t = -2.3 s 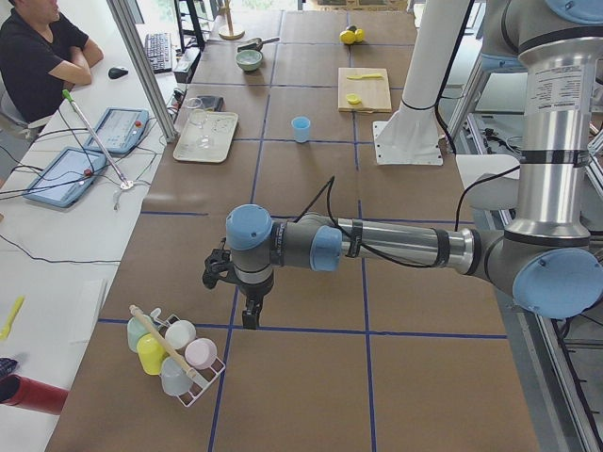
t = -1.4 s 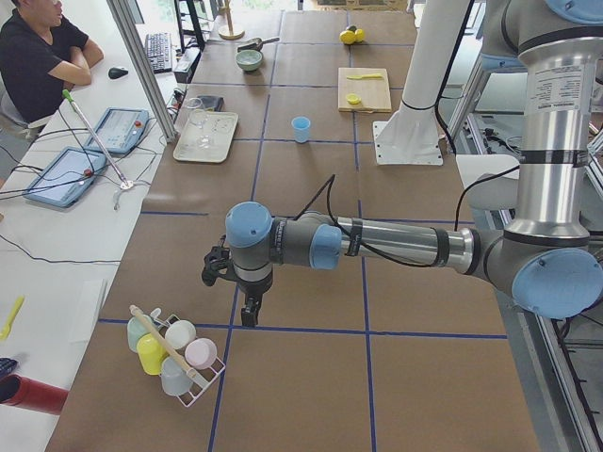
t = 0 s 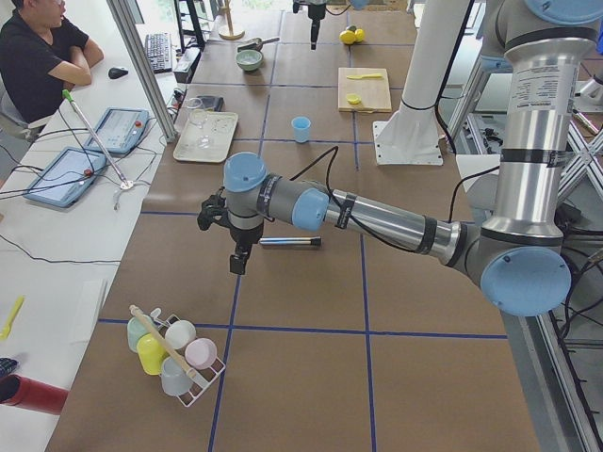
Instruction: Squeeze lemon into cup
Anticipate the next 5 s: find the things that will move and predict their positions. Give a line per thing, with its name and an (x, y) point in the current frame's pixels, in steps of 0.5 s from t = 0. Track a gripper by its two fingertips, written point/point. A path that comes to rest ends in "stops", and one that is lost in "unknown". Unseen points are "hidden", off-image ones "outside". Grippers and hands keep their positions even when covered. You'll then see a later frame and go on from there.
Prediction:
robot's left gripper: (241, 273)/(254, 245) (246, 257)/(256, 231) (247, 251)/(256, 226) stops
robot's right gripper: (313, 53)/(315, 44) (332, 78)/(334, 68) (345, 93)/(347, 83) (345, 101)/(347, 91) (348, 103)/(350, 92) (350, 105)/(352, 94) stops

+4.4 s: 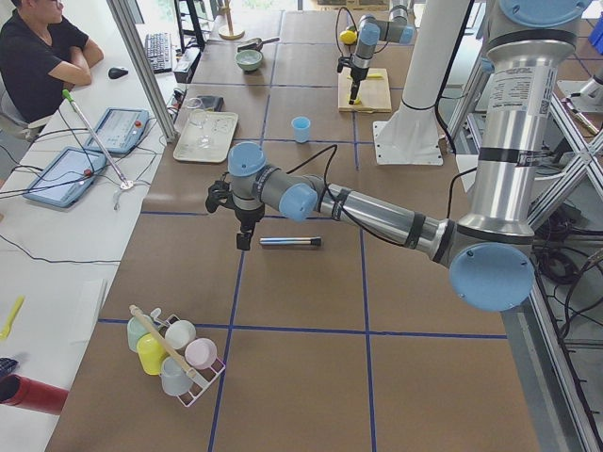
yellow lemon slice: (353, 97) (353, 97) (353, 97) (353, 97) (353, 97) (353, 96) (351, 95) (346, 87) (337, 85) (326, 89) (315, 92)
robot's right gripper: (350, 107)/(352, 96) (350, 107)/(352, 98) (351, 107)/(352, 99) (351, 106)/(352, 99) (351, 106)/(352, 99) (350, 104)/(351, 98) (348, 101)/(349, 95) (343, 95)/(344, 89) (339, 83)/(342, 77) (329, 88)/(332, 82) (311, 100)/(314, 94)

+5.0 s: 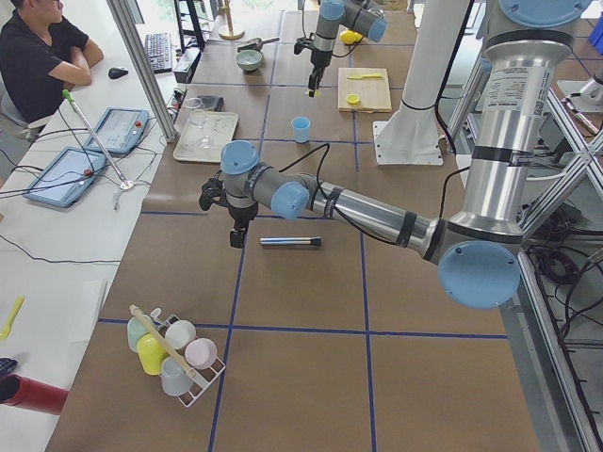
yellow lemon slice: (315, 92) (309, 102) (303, 111) (300, 117) hidden hidden hidden hidden hidden hidden hidden
robot's left gripper: (240, 246)/(250, 221) (239, 245)/(249, 220) (238, 243)/(248, 219) (238, 244)/(248, 219) (238, 242)/(248, 217) (252, 227)/(258, 204) (276, 231)/(276, 209) (284, 243)/(284, 222) (284, 246)/(286, 225) (283, 249)/(284, 228) (284, 247)/(284, 236)
robot's right gripper: (311, 100)/(314, 94) (296, 117)/(300, 111) (296, 121)/(300, 115) (299, 123)/(304, 116) (298, 123)/(305, 112) (290, 112)/(296, 100) (277, 84)/(280, 73) (270, 63)/(272, 53) (268, 57)/(271, 47) stops

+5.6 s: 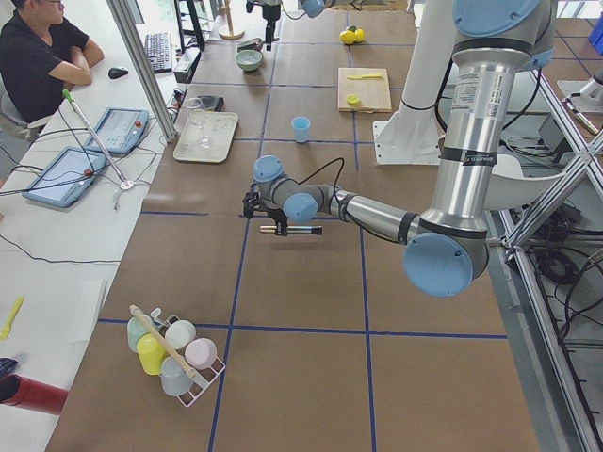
metal muddler with black tip: (291, 230) (281, 195) (270, 161) (263, 129) (274, 113) (285, 96) (288, 95) (290, 96) (291, 100) (292, 104) (293, 105)
robot's left gripper: (284, 235)/(284, 228) (260, 204)/(261, 197) (243, 166)/(245, 160) (254, 131)/(256, 124) (269, 114)/(270, 108) (280, 96)/(282, 90) (280, 97)/(282, 91) (284, 97)/(286, 92) (285, 98)/(286, 94) (287, 102)/(288, 97) (287, 108)/(289, 104)
robot's right gripper: (269, 54)/(272, 45) (272, 48)/(275, 39) (278, 42)/(281, 32) (284, 31)/(284, 22) (291, 20)/(291, 11) (293, 16)/(293, 8) stops

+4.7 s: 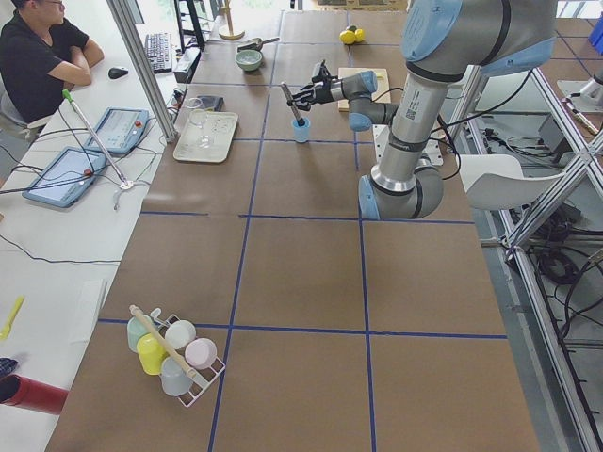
metal muddler with black tip: (293, 105) (294, 104) (294, 103) (294, 102) (284, 94) (277, 101) (273, 129) (270, 156) (281, 183) (295, 210) (298, 232)
robot's left gripper: (287, 105)/(289, 100) (287, 111)/(289, 106) (288, 113)/(290, 108) (289, 99)/(291, 94) (281, 86)/(283, 81) (268, 100)/(271, 95) (258, 136)/(262, 130) (261, 161)/(263, 155) (276, 192)/(279, 186) (294, 220)/(295, 214) (290, 241)/(291, 234)

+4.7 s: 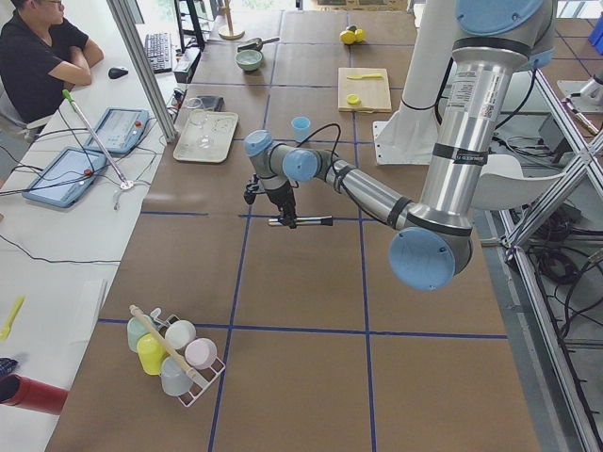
metal muddler with black tip: (301, 221) (296, 240) (293, 252) (291, 262) (290, 264) (290, 264) (290, 264) hidden hidden hidden hidden
robot's left gripper: (294, 228)/(295, 222) (288, 248)/(290, 242) (285, 263)/(286, 256) (283, 268)/(285, 258) (274, 267)/(278, 245) (243, 247)/(251, 224) (226, 277)/(239, 251) (244, 314)/(255, 283) (256, 328)/(266, 296) (262, 330)/(270, 297) (262, 330)/(271, 297)

